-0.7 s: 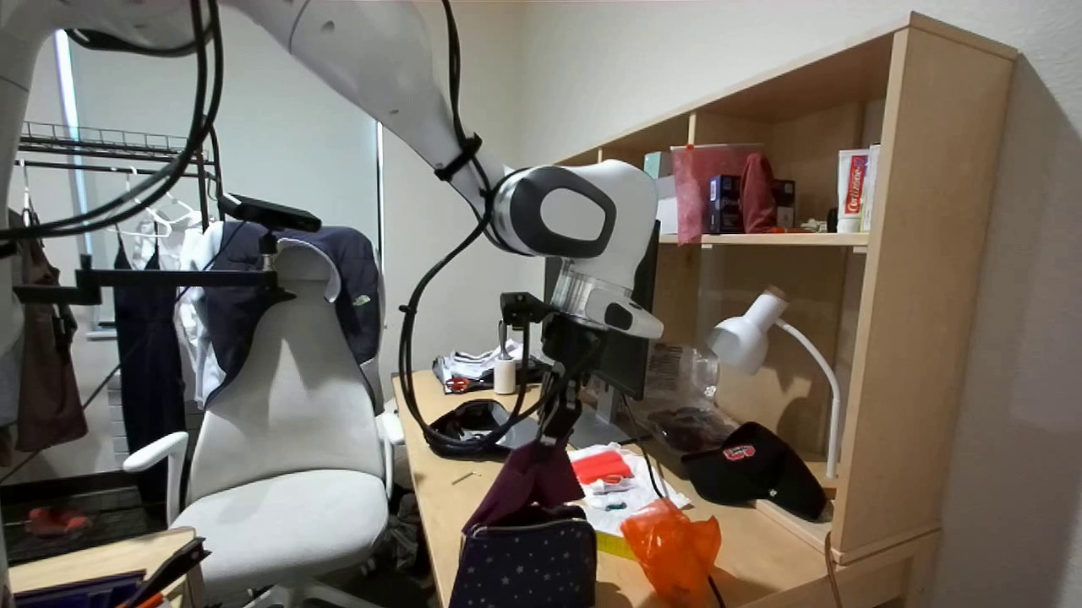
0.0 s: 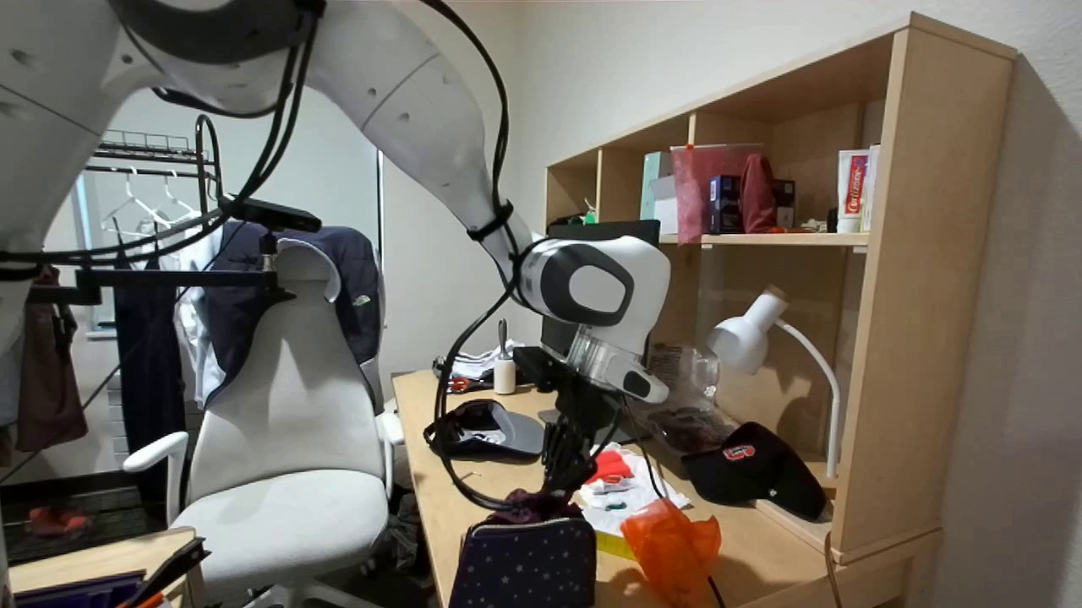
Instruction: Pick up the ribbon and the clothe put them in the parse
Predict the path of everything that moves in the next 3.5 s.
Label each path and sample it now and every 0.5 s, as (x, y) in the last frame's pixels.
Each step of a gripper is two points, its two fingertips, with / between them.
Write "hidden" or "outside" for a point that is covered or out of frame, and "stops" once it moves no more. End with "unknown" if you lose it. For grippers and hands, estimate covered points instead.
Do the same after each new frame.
gripper: (546, 511)/(545, 508) (539, 545)/(537, 541) (553, 540)/(542, 519) (553, 502)/(542, 486) (540, 476)/(539, 474) (478, 426)/(476, 423) (467, 409)/(456, 399) (476, 413)/(455, 396)

